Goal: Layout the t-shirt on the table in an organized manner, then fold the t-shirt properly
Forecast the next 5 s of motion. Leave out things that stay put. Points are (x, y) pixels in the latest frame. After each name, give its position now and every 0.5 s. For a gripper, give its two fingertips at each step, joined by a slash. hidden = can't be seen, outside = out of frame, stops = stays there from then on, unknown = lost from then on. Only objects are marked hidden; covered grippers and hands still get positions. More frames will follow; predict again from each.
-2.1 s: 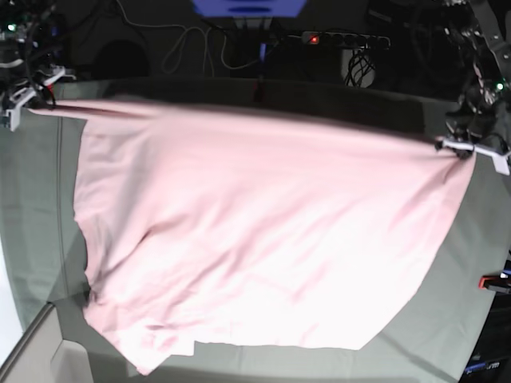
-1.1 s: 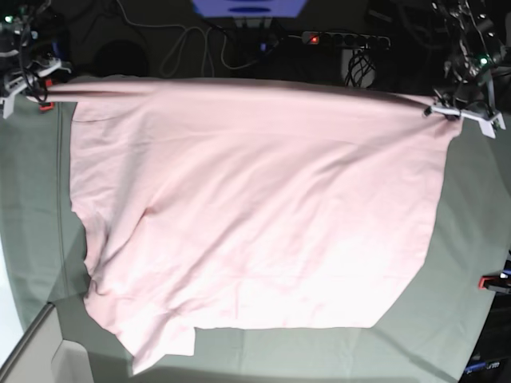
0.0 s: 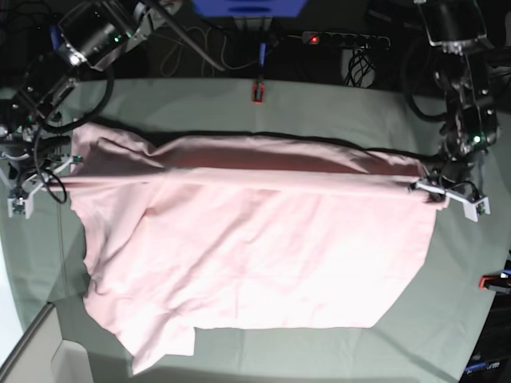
robot's left gripper: (436, 194)/(435, 194) (431, 188)/(431, 188) (448, 186)/(431, 195) (473, 212)/(457, 226) (470, 134)/(455, 148) (459, 155)/(443, 169) (449, 169)/(435, 184) (443, 170)/(442, 171) (458, 173)/(457, 174) (459, 174)/(458, 175) (465, 174)/(464, 175)
robot's right gripper: (41, 176)/(39, 176) (72, 185)/(70, 185) (83, 187)/(58, 189) (72, 164)/(47, 165) (58, 153)/(34, 152) (58, 154)/(34, 152) (59, 153)/(35, 151) (54, 140)/(30, 138) (80, 137)/(53, 137) (101, 125)/(74, 126) (94, 125)/(92, 125)

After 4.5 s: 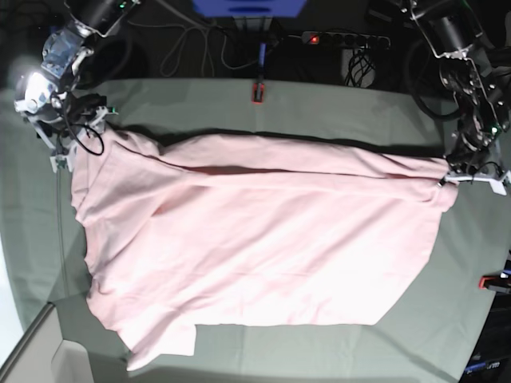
pink t-shirt: (250, 234) (249, 229) (250, 237) (251, 235) (249, 206) (250, 194) stops
robot's left gripper: (459, 174)/(458, 175) (465, 174)/(464, 175) (480, 189)/(479, 190) (480, 184)/(479, 185) (476, 141)/(475, 142) (469, 113)/(468, 114) (467, 113)/(465, 114) (482, 117)/(476, 123) (504, 133)/(485, 154) (508, 134)/(491, 157) outside/(504, 205)
robot's right gripper: (101, 125)/(74, 126) (94, 125)/(92, 125) (43, 164)/(41, 164) (37, 163)/(35, 164) (58, 103)/(56, 103) (81, 88)/(79, 89) (71, 87)/(69, 87) (68, 85)/(66, 86) (44, 89)/(27, 88) (48, 167)/(25, 168) (98, 246)/(77, 248)

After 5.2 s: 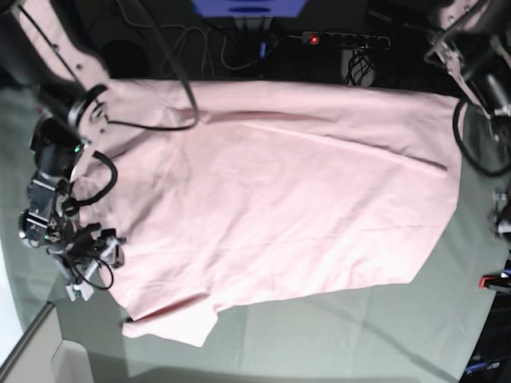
pink t-shirt: (251, 191) (251, 191) (251, 191) (251, 191) (251, 191) (251, 191) (251, 191) (251, 192) (252, 191) (252, 186) (252, 177)
robot's left gripper: outside/(498, 229) (488, 195)/(469, 214) (474, 203)/(452, 219) (468, 209)/(446, 225) (458, 219)/(434, 234) (435, 229)/(426, 233) (432, 255)/(431, 256) (436, 240)/(435, 240) (450, 237)/(449, 237) (452, 252)/(451, 252) (464, 219)/(463, 220)
robot's right gripper: (119, 258)/(99, 259) (108, 266)/(89, 263) (108, 258)/(88, 256) (105, 254)/(85, 251) (107, 250)/(87, 248) (106, 250)/(87, 247) (103, 253)/(83, 250) (97, 258)/(78, 254) (100, 248)/(94, 247) (78, 254)/(75, 254) (74, 237)/(72, 236)

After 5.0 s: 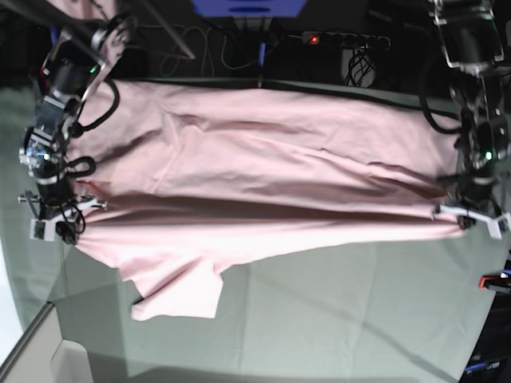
robot's left gripper: (464, 223)/(463, 224) (445, 180)/(443, 181) (448, 184)/(432, 194) (479, 178)/(468, 193) (458, 199)/(446, 211) (449, 186)/(438, 197) (450, 184)/(438, 194) (448, 196)/(447, 197) (469, 250)/(468, 251) (468, 251)/(467, 251) (469, 260)/(468, 261)
robot's right gripper: (75, 238)/(72, 237) (74, 199)/(71, 199) (73, 198)/(71, 197) (74, 198)/(72, 197) (74, 198)/(71, 198) (74, 199)/(71, 199) (74, 199)/(71, 199) (74, 199)/(71, 199) (79, 245)/(63, 244) (93, 253)/(73, 254) (108, 264)/(86, 262)

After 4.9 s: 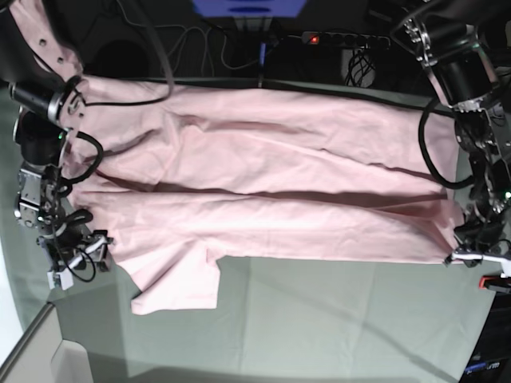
pink t-shirt: (255, 179) (255, 179) (255, 177) (255, 185) (257, 192) (256, 184) (253, 165) (253, 158) (253, 155) stops
robot's left gripper: (469, 260)/(468, 261) (469, 259)/(468, 260) (474, 252)/(473, 252) (478, 252)/(477, 252) (480, 263)/(479, 264) (490, 272)/(489, 273) (482, 240)/(481, 241) (473, 192)/(471, 192) (465, 166)/(464, 167) (472, 165)/(471, 166) (472, 160)/(471, 160)
robot's right gripper: (107, 262)/(86, 261) (116, 261)/(94, 261) (130, 247)/(109, 247) (110, 264)/(109, 264) (91, 294)/(89, 294) (84, 261)/(82, 262) (92, 211)/(90, 211) (86, 175)/(84, 175) (89, 163)/(87, 163) (89, 152)/(87, 153) (81, 150)/(80, 150)

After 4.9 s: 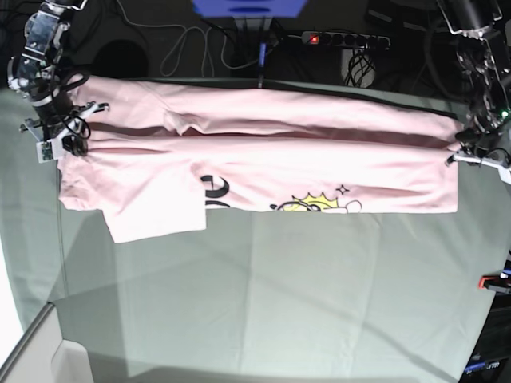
robot's left gripper: (472, 158)/(471, 159) (471, 159)/(470, 160) (474, 152)/(460, 164) (491, 147)/(468, 166) (489, 147)/(467, 166) (489, 149)/(466, 169) (500, 158)/(477, 178) (498, 162)/(475, 182) (476, 162)/(447, 180) (462, 152)/(433, 167) (449, 159)/(436, 164)
robot's right gripper: (81, 151)/(80, 151) (84, 143)/(80, 143) (52, 166)/(34, 165) (104, 220)/(80, 223) (121, 215)/(103, 217) (88, 222)/(86, 222) (60, 166)/(59, 166) (82, 119)/(81, 119) (95, 113)/(74, 114) stops

